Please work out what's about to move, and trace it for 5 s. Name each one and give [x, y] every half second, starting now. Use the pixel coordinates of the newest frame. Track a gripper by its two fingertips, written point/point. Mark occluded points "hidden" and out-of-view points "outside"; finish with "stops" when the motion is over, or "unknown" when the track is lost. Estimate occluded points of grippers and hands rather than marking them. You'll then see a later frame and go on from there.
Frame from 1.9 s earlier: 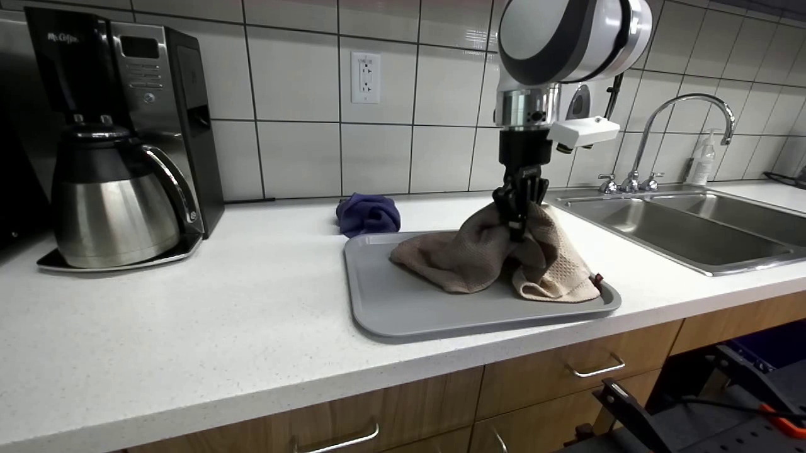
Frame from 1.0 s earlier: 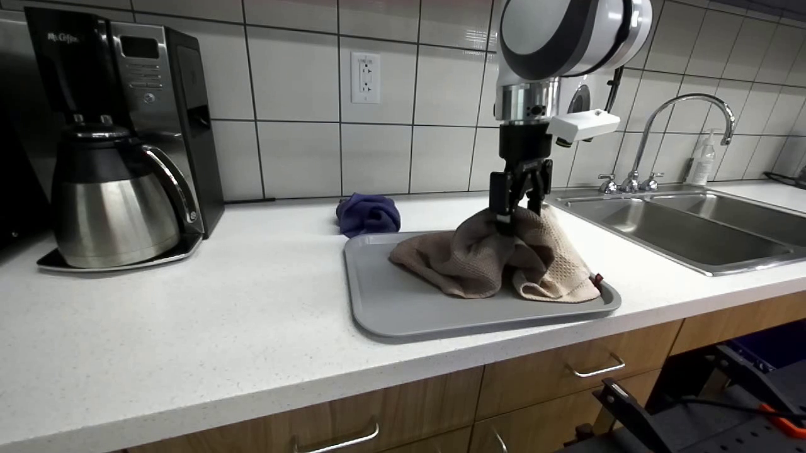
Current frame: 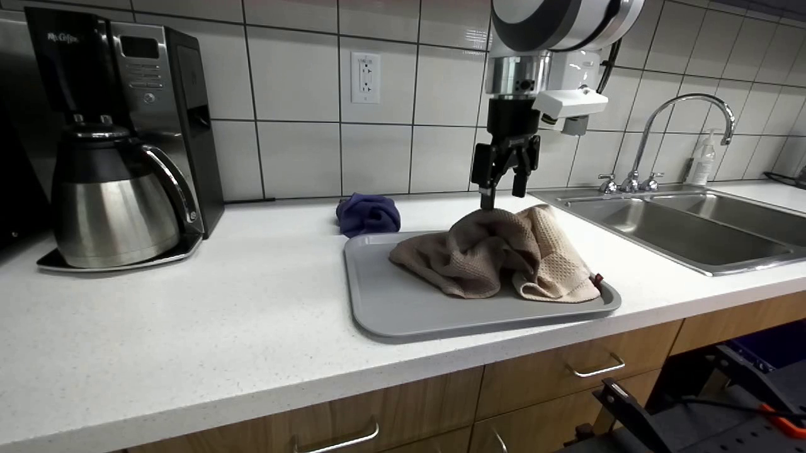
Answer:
gripper: [515, 196]/[489, 209] [500, 188]/[471, 198] [474, 188]/[442, 194] [461, 192]/[430, 198] [462, 192]/[430, 198] [462, 192]/[430, 198] [462, 192]/[430, 198] [462, 192]/[430, 198] [457, 190]/[428, 200] [443, 193]/[415, 204] [428, 197]/[401, 207]

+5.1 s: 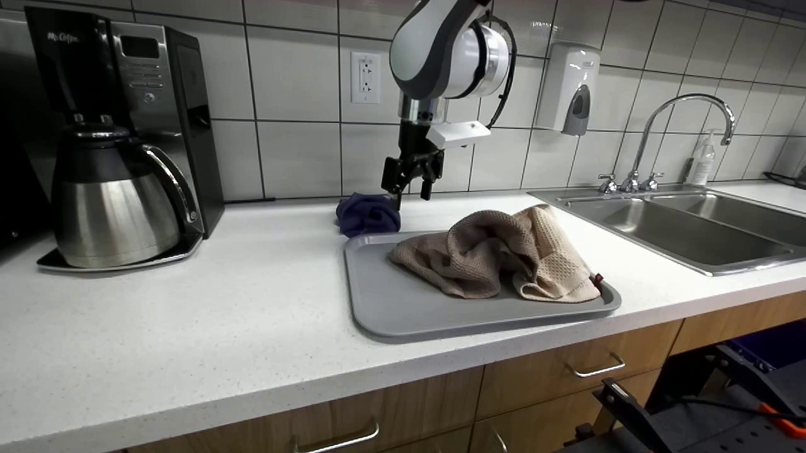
dark blue cloth: [368, 215] [368, 215] [368, 215] [368, 215] [368, 215] [368, 215] [370, 212] [376, 207] [380, 200] [381, 189] [385, 189]
gripper: [423, 199]/[397, 210] [406, 202]/[381, 214] [396, 201]/[373, 214] [389, 204]/[368, 218] [387, 210]/[366, 224] [381, 219]/[372, 226] [378, 222]/[376, 223] [385, 217]/[383, 218] [388, 201]/[386, 203] [390, 190]/[388, 192] [394, 188]/[391, 190]

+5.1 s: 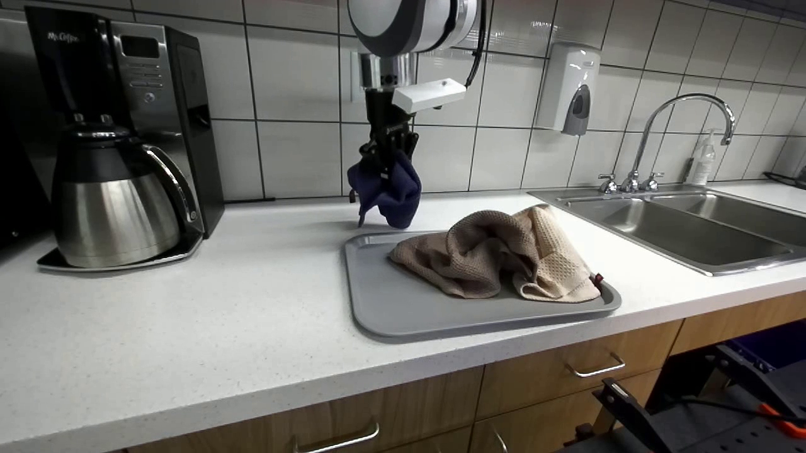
dark blue cloth: [385, 189] [390, 194] [399, 201] [410, 209] [417, 225] [416, 245] [414, 256] [413, 256] [412, 258] [410, 262] [408, 264]
gripper: [394, 188]/[391, 189] [397, 193]/[394, 195] [407, 200]/[404, 201] [417, 205]/[413, 207] [436, 226]/[433, 228] [437, 251]/[434, 253] [431, 264]/[428, 266] [432, 245]/[413, 255] [445, 213]/[410, 229] [484, 207]/[446, 222] [518, 200]/[476, 212]

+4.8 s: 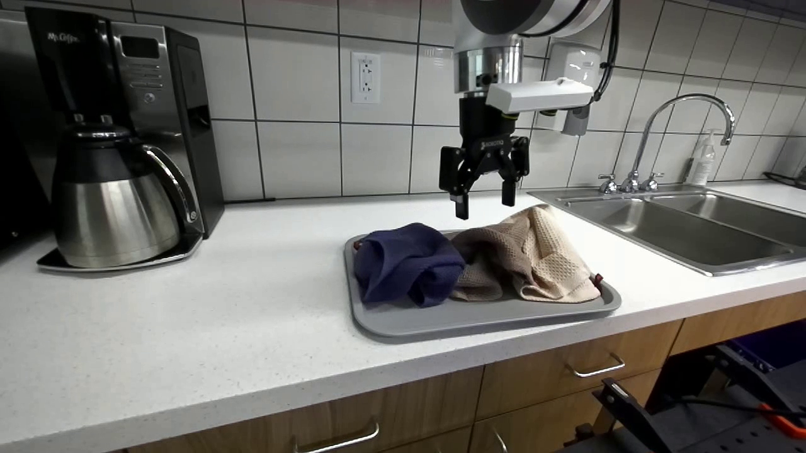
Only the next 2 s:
gripper: [504, 205]/[464, 218] [540, 193]/[496, 205] [570, 191]/[522, 202] [591, 186]/[541, 195] [598, 186]/[548, 194]

